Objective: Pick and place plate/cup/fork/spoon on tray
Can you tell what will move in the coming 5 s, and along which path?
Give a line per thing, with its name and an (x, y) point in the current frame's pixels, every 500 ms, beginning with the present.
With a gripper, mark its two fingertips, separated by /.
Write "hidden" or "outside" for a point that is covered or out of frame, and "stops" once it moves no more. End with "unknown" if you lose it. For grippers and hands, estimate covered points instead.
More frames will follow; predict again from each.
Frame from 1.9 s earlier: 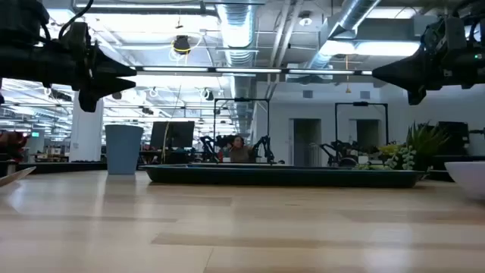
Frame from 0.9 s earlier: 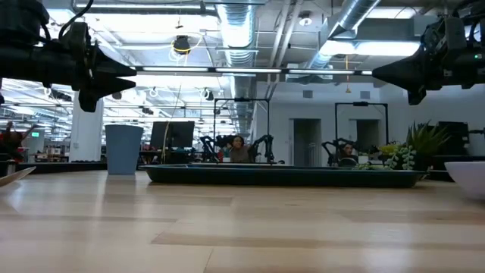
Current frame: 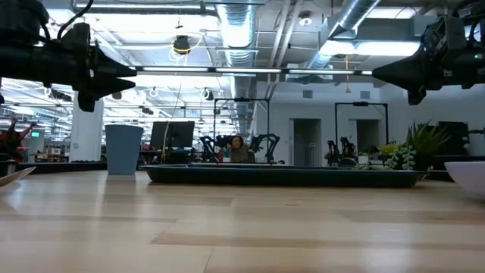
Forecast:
blue plastic cup: (124, 149) (124, 149) (124, 149) (124, 149) (124, 149) (124, 149) (124, 149) (144, 132) (165, 116) (182, 102) (194, 92)
robot's left gripper: (135, 86)/(136, 76) (135, 87)/(136, 74) (134, 75)/(135, 61) (135, 37)/(138, 24) (131, 67)/(146, 61) (116, 115)/(131, 112) (108, 135)/(118, 135) (123, 132)/(123, 132) (159, 97)/(160, 97) (176, 84)/(176, 84) (183, 77)/(183, 77)
robot's right gripper: (374, 77)/(373, 79) (374, 76)/(373, 77) (374, 59)/(373, 61) (375, 3)/(375, 5) (323, 24)/(329, 34) (308, 39)/(317, 55) (308, 39)/(317, 56) (307, 43)/(316, 59) (256, 47)/(265, 60) (205, 45)/(218, 56) (198, 58)/(212, 67)

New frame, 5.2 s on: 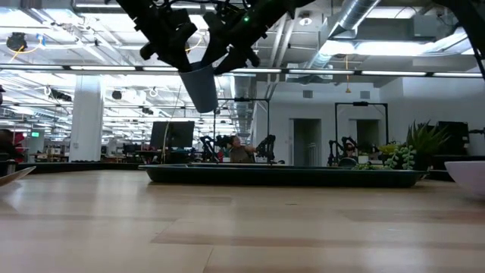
blue plastic cup: (200, 88) (202, 89) (201, 87) (212, 91) (238, 108) (229, 134) (225, 145) (223, 148) (214, 152) (214, 158) (215, 158)
robot's left gripper: (191, 72)/(191, 72) (197, 70)/(197, 70) (205, 62)/(205, 61) (211, 54)/(211, 54) (181, 68)/(184, 67) (167, 80)/(176, 76) (160, 83)/(169, 80) (160, 83)/(169, 80) (159, 85)/(168, 82) (166, 116)/(176, 112) (176, 114)/(185, 109)
robot's right gripper: (202, 66)/(216, 74) (208, 71)/(219, 78) (216, 81)/(221, 83) (221, 86)/(221, 86) (258, 104)/(258, 104) (247, 118)/(247, 118) (243, 139)/(243, 139) (234, 137)/(241, 139) (220, 128)/(229, 131) (223, 126)/(231, 129) (234, 120)/(241, 127)

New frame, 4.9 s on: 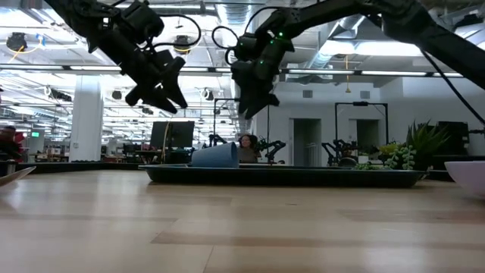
blue plastic cup: (215, 158) (214, 158) (212, 158) (212, 157) (212, 157) (212, 157) (210, 156) (222, 154) (265, 153) (308, 153) (317, 151)
robot's left gripper: (177, 111)/(186, 107) (173, 116)/(182, 112) (172, 117)/(181, 113) (171, 118)/(181, 113) (171, 117)/(181, 113) (170, 119)/(179, 114) (170, 119)/(179, 115) (168, 121)/(177, 117) (167, 120)/(177, 116) (166, 122)/(175, 118) (177, 113)/(186, 108)
robot's right gripper: (239, 112)/(246, 119) (219, 130)/(228, 138) (222, 144)/(230, 150) (215, 140)/(222, 145) (236, 109)/(238, 108) (235, 149)/(233, 141) (229, 151)/(228, 147) (238, 130)/(238, 130) (314, 120)/(314, 120) (339, 138)/(339, 138) (336, 132)/(336, 132)

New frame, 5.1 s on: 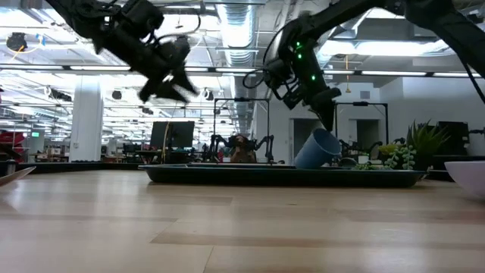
blue plastic cup: (318, 151) (336, 156) (339, 156) (339, 156) (338, 156) (334, 157) (336, 157) (342, 157) (342, 157) (341, 157) (338, 157)
robot's left gripper: (191, 101)/(199, 94) (230, 118)/(236, 108) (239, 100)/(243, 88) (237, 103)/(242, 92) (234, 108)/(240, 98) (231, 112)/(238, 103) (231, 113)/(238, 103) (232, 112)/(238, 103) (228, 118)/(235, 109) stops
robot's right gripper: (335, 128)/(335, 128) (327, 115)/(326, 115) (341, 107)/(342, 108) (349, 136)/(351, 132) (345, 144)/(349, 137) (343, 143)/(345, 141) (338, 136)/(339, 136) (336, 136)/(339, 133) (332, 103)/(331, 96) (345, 131)/(345, 119) (348, 165)/(349, 151)

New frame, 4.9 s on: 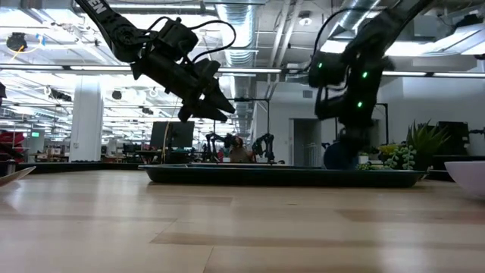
blue plastic cup: (340, 157) (327, 158) (334, 154) (341, 150) (341, 149) (336, 150) (333, 151) (333, 151) (333, 151) (333, 150) (340, 151)
robot's right gripper: (349, 159)/(350, 146) (343, 155)/(344, 153) (363, 121)/(363, 121) (355, 135)/(355, 135) (353, 138)/(352, 138) (349, 141)/(348, 139) (331, 133)/(332, 132) (328, 106)/(331, 107) (339, 127)/(344, 128) (338, 142)/(341, 142) (345, 138)/(346, 138)

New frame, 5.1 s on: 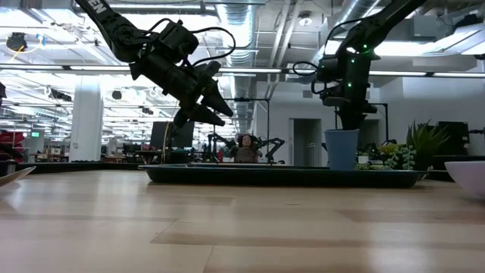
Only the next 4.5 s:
lavender plate: (471, 179) (471, 179) (471, 179) (471, 179) (471, 179) (471, 179) (468, 177) (460, 174) (411, 136) (353, 136)
robot's left gripper: (224, 124)/(231, 115) (224, 124)/(231, 115) (224, 124)/(231, 115) (226, 123)/(233, 113) (229, 119)/(236, 105) (231, 118)/(237, 102) (231, 119)/(237, 104) (230, 120)/(237, 105) (228, 123)/(235, 108) (227, 124)/(234, 109)
robot's right gripper: (346, 138)/(347, 138) (341, 144)/(343, 144) (338, 142)/(342, 143) (346, 92)/(354, 96) (449, 88)/(450, 99) outside outside outside (467, 123)/(467, 124) (379, 136)/(379, 136)

